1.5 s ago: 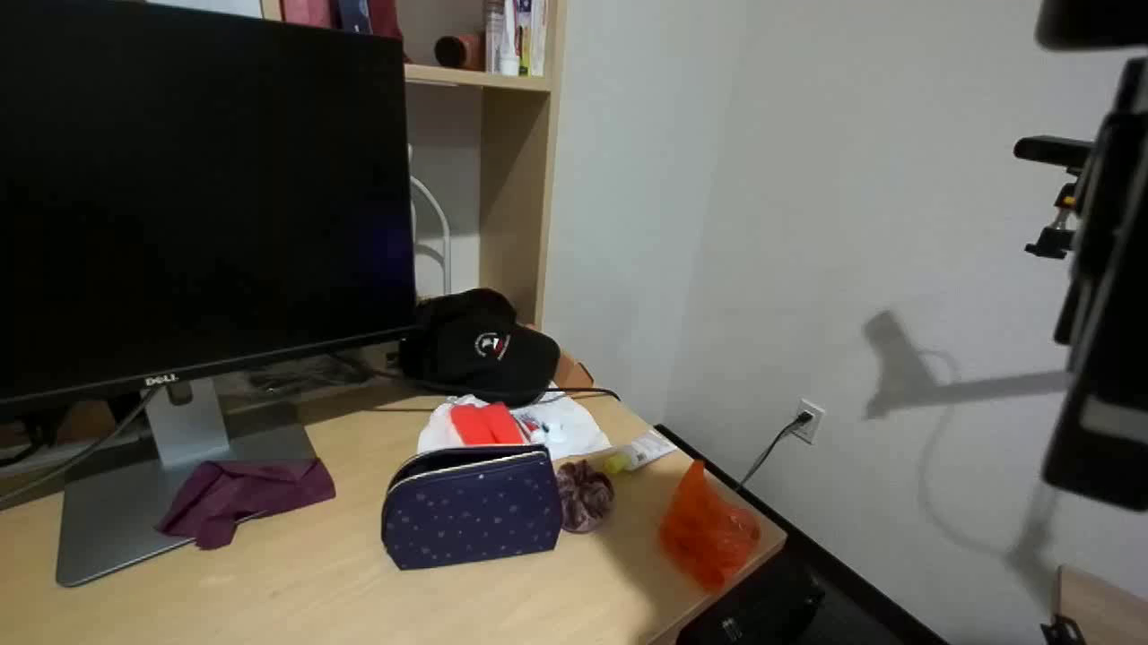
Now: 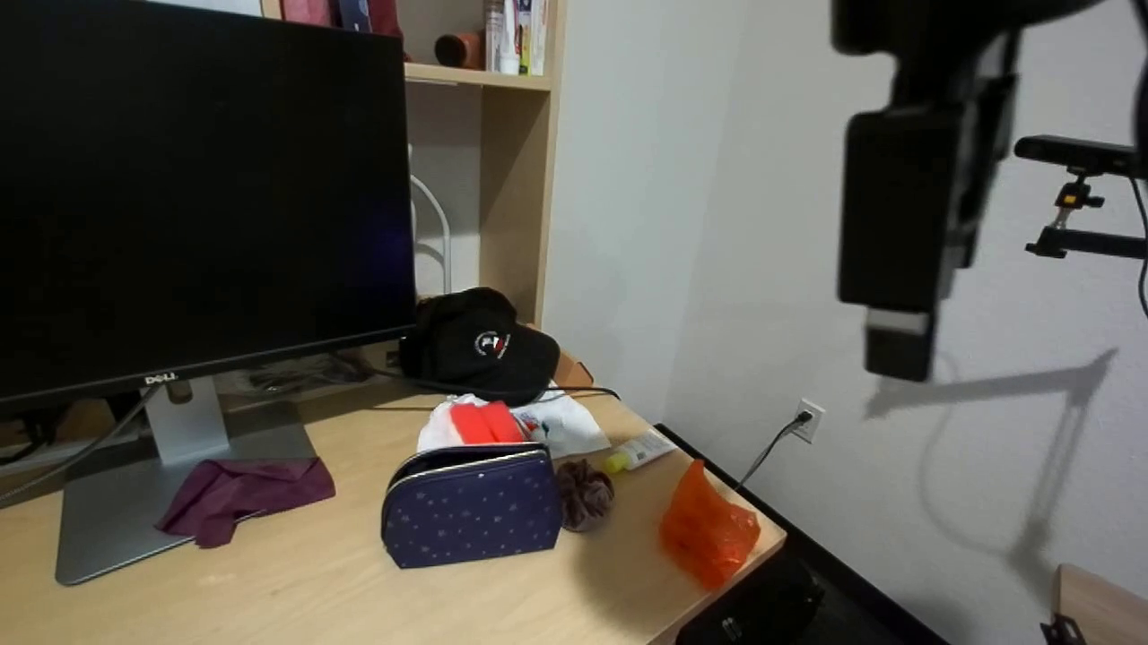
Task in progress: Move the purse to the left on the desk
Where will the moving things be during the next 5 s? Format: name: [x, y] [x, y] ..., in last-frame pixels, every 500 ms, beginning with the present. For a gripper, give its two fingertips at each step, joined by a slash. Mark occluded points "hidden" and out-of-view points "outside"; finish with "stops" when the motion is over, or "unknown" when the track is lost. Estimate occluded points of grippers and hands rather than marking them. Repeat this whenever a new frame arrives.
navy star-patterned purse: [472, 509] [472, 509] [472, 509] [472, 509] [472, 509] [472, 509] [472, 509] [466, 524] [453, 555] [431, 587] [386, 611]
gripper: [948, 266]/[900, 364] [639, 319]/[605, 377] [511, 384]/[496, 442] [500, 444]/[510, 493] [525, 454]/[542, 496] [499, 440]/[505, 489] [515, 458]/[518, 510] [525, 482]/[529, 515] [503, 509]/[507, 515] [476, 536]/[482, 540] [425, 564]/[432, 567]

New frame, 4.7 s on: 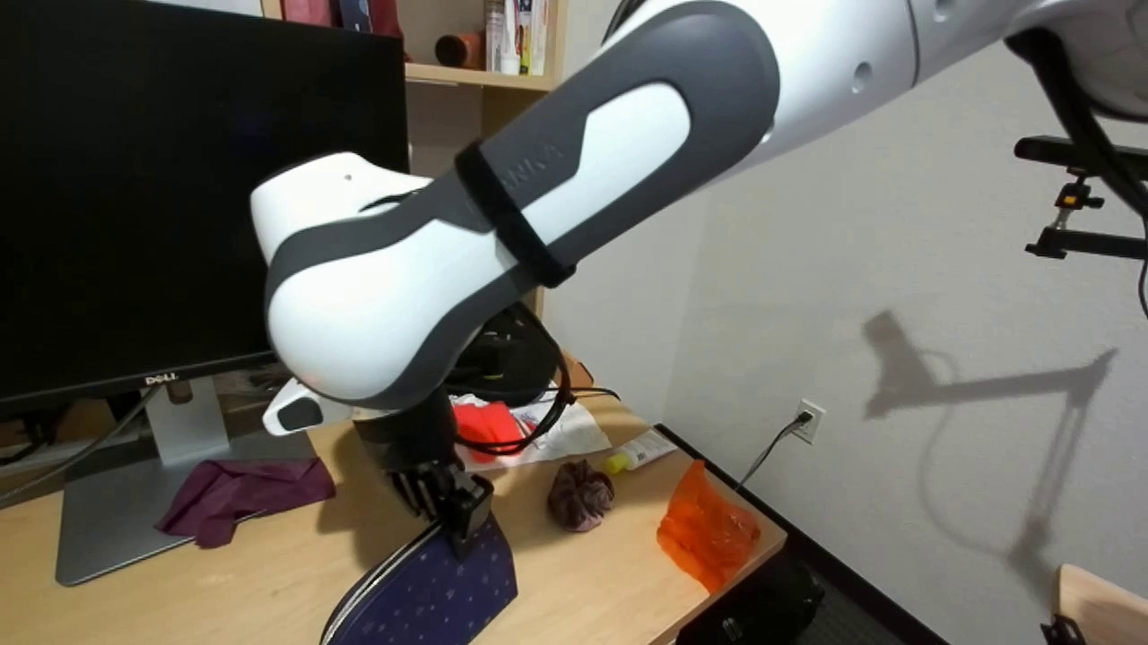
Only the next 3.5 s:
navy star-patterned purse: [420, 598] [369, 618] [330, 618] [315, 617] stops
gripper: [462, 547]/[468, 550] [408, 568]/[415, 571] [377, 578]/[382, 582] [376, 580]/[380, 592] [373, 547]/[381, 589] [433, 447]/[438, 495] [579, 376]/[580, 403] [649, 359]/[640, 368]

